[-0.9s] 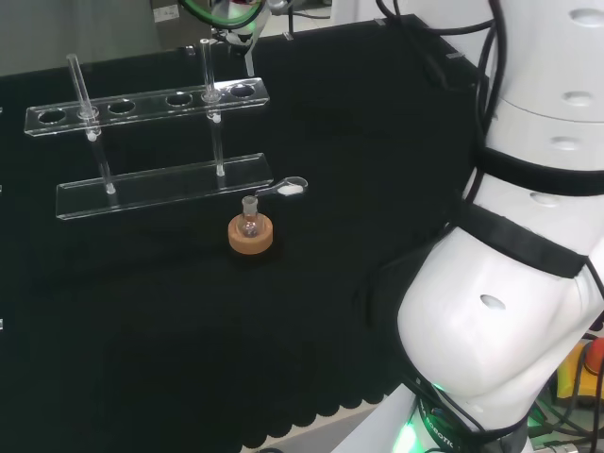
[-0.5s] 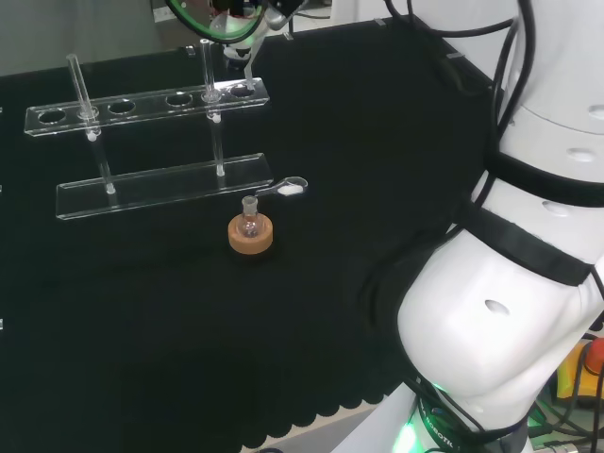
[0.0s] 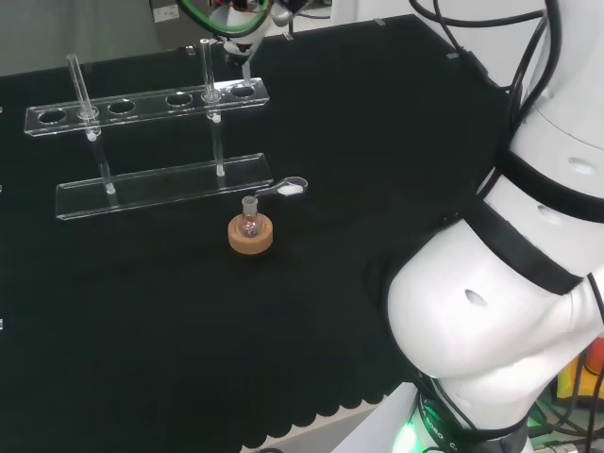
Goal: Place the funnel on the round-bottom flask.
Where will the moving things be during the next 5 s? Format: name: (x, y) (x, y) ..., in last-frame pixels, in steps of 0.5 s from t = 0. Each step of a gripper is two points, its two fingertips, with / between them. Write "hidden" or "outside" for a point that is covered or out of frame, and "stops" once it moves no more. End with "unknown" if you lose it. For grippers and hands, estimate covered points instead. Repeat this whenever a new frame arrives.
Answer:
translucent plastic funnel: (250, 54) (286, 85) (266, 126) (256, 145) (252, 159) (249, 166) (247, 171) (255, 172) (261, 174) (266, 171) (263, 166)
robot gripper: (235, 59)/(260, 32) (267, 89)/(295, 64) (247, 131)/(276, 106) (237, 153)/(266, 126) (234, 166)/(262, 141) (232, 173)/(260, 148) (230, 178)/(259, 153) (239, 179)/(266, 155) (245, 180)/(273, 156) (250, 177)/(277, 154) (247, 173)/(274, 149)

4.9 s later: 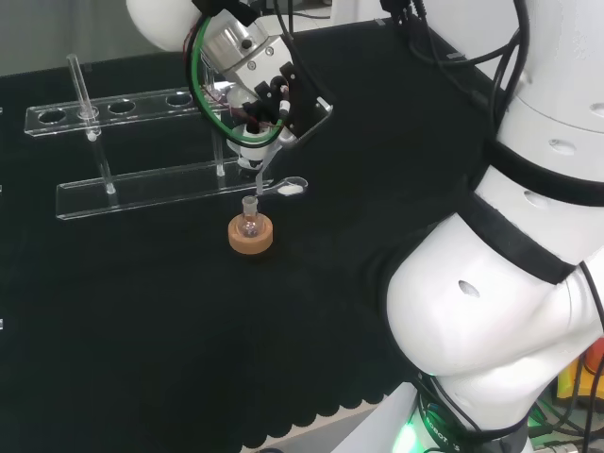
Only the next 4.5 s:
translucent plastic funnel: (264, 166) (260, 168) (256, 171) (255, 174) (255, 178) (255, 181) (255, 183) stops
robot gripper: (248, 173)/(276, 149) (243, 176)/(270, 151) (240, 178)/(267, 154) (239, 180)/(266, 156) (239, 183)/(266, 159) (238, 187)/(266, 162) (237, 190)/(265, 165) (235, 191)/(265, 165) stops

